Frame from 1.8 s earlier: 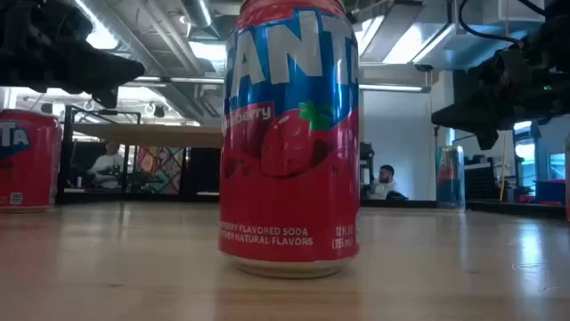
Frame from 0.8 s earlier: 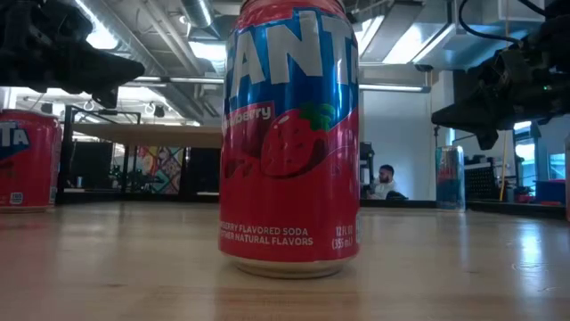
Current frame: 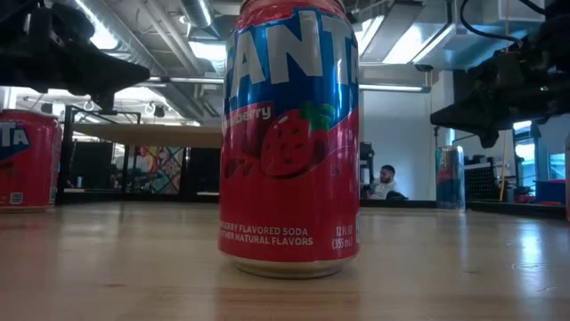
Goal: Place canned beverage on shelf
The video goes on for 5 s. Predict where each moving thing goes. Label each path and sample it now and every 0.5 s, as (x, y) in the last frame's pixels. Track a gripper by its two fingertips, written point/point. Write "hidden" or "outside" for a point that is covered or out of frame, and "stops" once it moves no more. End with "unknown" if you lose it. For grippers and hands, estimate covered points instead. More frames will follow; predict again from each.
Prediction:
slim blue and silver can: (450, 178) (450, 178) (450, 178) (450, 178) (450, 178) (450, 178) (450, 178) (450, 178) (446, 174) (408, 129) (358, 65)
robot's left gripper: (150, 75)/(149, 74) (150, 49)/(150, 47) (144, 53)/(145, 51) (143, 55)/(144, 52) (144, 54)/(144, 52) (144, 54)/(144, 52) (144, 54)/(144, 52) (144, 56)/(145, 53) (143, 57)/(144, 55) (151, 49)/(151, 33) (163, 7)/outside
robot's right gripper: (431, 121)/(431, 123) (434, 99)/(434, 102) (434, 82)/(436, 84) (431, 86)/(433, 86) (432, 108)/(456, 108) (425, 127)/(455, 126) (433, 146)/(459, 142) (436, 163)/(464, 161) (438, 162)/(455, 161) (399, 117)/(411, 124) (344, 32)/(349, 45)

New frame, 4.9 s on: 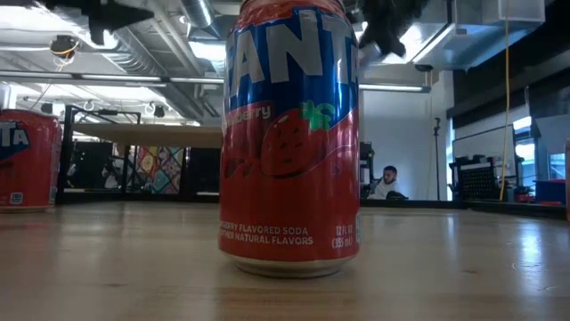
robot's left gripper: (158, 13)/outside outside (220, 24)/(225, 12) (235, 41)/(240, 30) (236, 42)/(241, 31) (236, 41)/(241, 30) (237, 40)/(242, 28) (233, 40)/(238, 29) (201, 22)/(205, 10) stops
robot's right gripper: (353, 47)/(359, 59) (305, 17)/(309, 31) (281, 16)/(284, 33) (274, 8)/(277, 24) (267, 2)/(270, 19) outside/(263, 15) outside/(256, 10) (245, 7)/(250, 21) (252, 59)/(258, 67) (257, 77)/(262, 83) (256, 81)/(260, 87)

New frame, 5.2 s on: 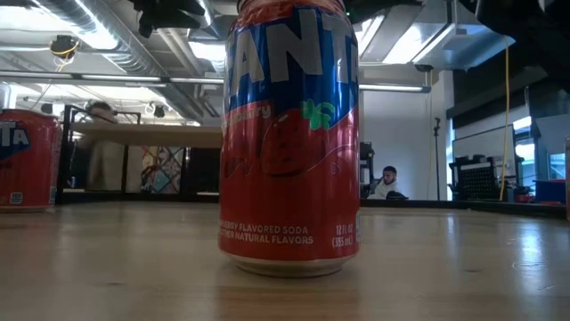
robot's left gripper: (201, 26)/(205, 14) (201, 26)/(205, 14) (199, 28)/(204, 18) (199, 22)/(204, 2) (197, 8)/outside outside outside outside outside outside outside
robot's right gripper: (256, 81)/(261, 88) (255, 81)/(262, 90) (256, 71)/(265, 80) (267, 38)/(276, 49) outside/(283, 9) outside outside outside outside outside outside

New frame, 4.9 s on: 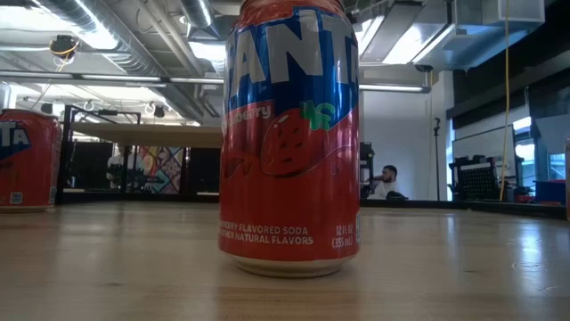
robot's left gripper: outside outside outside outside outside (239, 13)/outside (244, 18)/(242, 6) (248, 15)/(247, 6) outside outside (185, 5)/outside
robot's right gripper: outside outside outside outside outside/(436, 21) outside/(314, 6) outside outside outside (259, 16)/(269, 29) (264, 55)/(273, 63)

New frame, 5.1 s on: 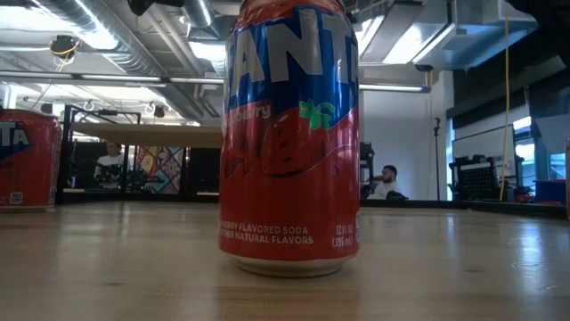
robot's left gripper: (185, 6)/outside (187, 4)/outside (187, 4)/outside (187, 4)/outside (187, 4)/outside (190, 12)/outside (214, 28)/(214, 6) (248, 53)/(255, 34) (293, 86)/(306, 70) (303, 82)/(317, 57) (307, 75)/(322, 48)
robot's right gripper: (263, 58)/(271, 67) (265, 66)/(274, 75) (261, 66)/(270, 74) (259, 65)/(272, 74) (259, 39)/(271, 50) outside/(282, 14) (319, 12)/(321, 37) (351, 94)/(349, 110) (361, 134)/(361, 141) (366, 133)/(365, 142) (362, 129)/(360, 138)

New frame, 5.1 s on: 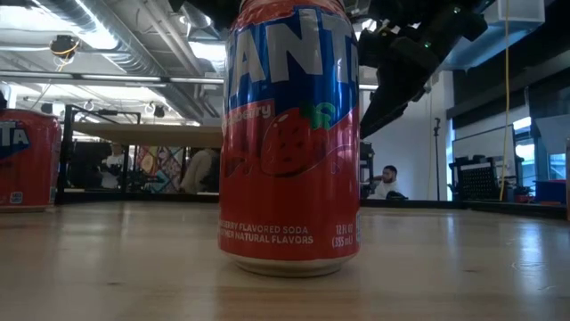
red soda can: hidden hidden hidden hidden hidden hidden (229, 55) (227, 79) hidden hidden hidden
robot's left gripper: (303, 80)/(321, 51) (292, 101)/(320, 76) (290, 143)/(320, 133) (294, 160)/(320, 152) (301, 141)/(320, 127) (251, 49)/(263, 19) (217, 51)/(229, 34) (231, 87)/(240, 78) (240, 93)/(248, 85) (244, 97)/(252, 89) (242, 92)/(249, 83)
robot's right gripper: (362, 129)/(360, 138) (363, 129)/(361, 139) (363, 130)/(361, 139) (363, 129)/(361, 139) (365, 99)/(362, 113) (365, 31)/(364, 52) (360, 45)/(364, 63) (362, 61)/(368, 77) stops

